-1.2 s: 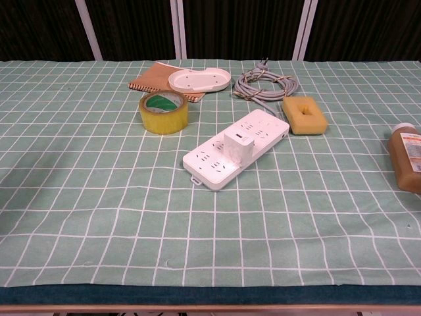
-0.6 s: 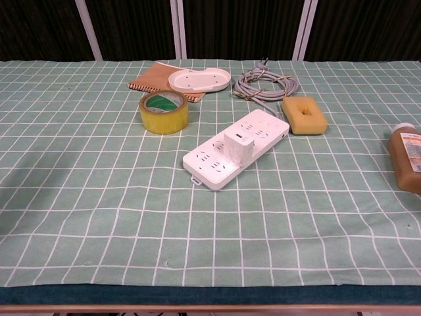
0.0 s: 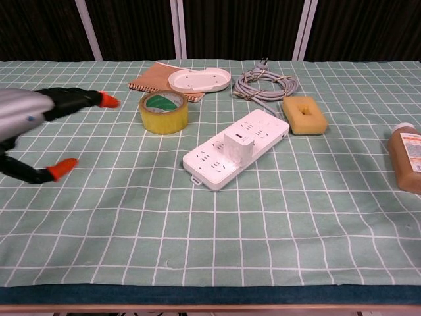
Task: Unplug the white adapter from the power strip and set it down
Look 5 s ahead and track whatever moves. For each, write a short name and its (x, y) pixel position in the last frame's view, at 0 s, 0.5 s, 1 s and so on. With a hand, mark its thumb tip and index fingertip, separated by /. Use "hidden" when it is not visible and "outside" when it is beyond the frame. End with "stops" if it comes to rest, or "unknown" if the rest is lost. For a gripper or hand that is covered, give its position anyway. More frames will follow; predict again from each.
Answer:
white adapter: (239, 147) (239, 147) (239, 146) (241, 145) (244, 145) (246, 145) stops
left robot hand: (77, 161)/(119, 103) (177, 191)/(220, 149) (183, 203)/(222, 166) (189, 211)/(227, 175) (193, 211)/(230, 177) (196, 212)/(232, 177) (198, 213)/(234, 178) (199, 214)/(235, 178) stops
right robot hand: outside (404, 102)/(367, 10) (355, 108)/(309, 32) (316, 128)/(266, 68) (291, 153)/(244, 107) (270, 166)/(232, 130) (258, 170)/(226, 138) (253, 168)/(225, 140) (251, 167)/(227, 143) (251, 165)/(232, 144) (252, 164)/(233, 141)

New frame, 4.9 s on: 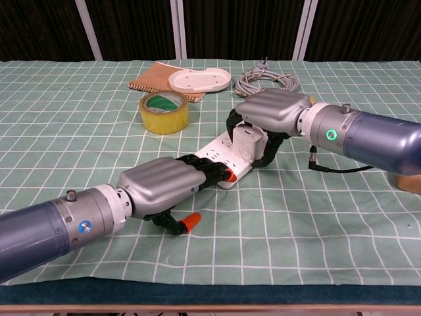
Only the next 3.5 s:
white adapter: (248, 143) (248, 141) (248, 135) (250, 114) (271, 77) (325, 98) (380, 181) (403, 210)
left robot hand: (200, 216)/(236, 180) (202, 218)/(237, 182) (204, 219)/(238, 183) (204, 217)/(238, 181) (198, 171)/(226, 124) (137, 107)/(157, 42) (60, 105)/(77, 34) outside
right robot hand: (251, 165)/(233, 142) (253, 163)/(234, 135) (254, 157)/(235, 125) (253, 137)/(236, 103) (273, 103)/(258, 64) (328, 86)/(311, 48) (372, 91)/(347, 58) outside

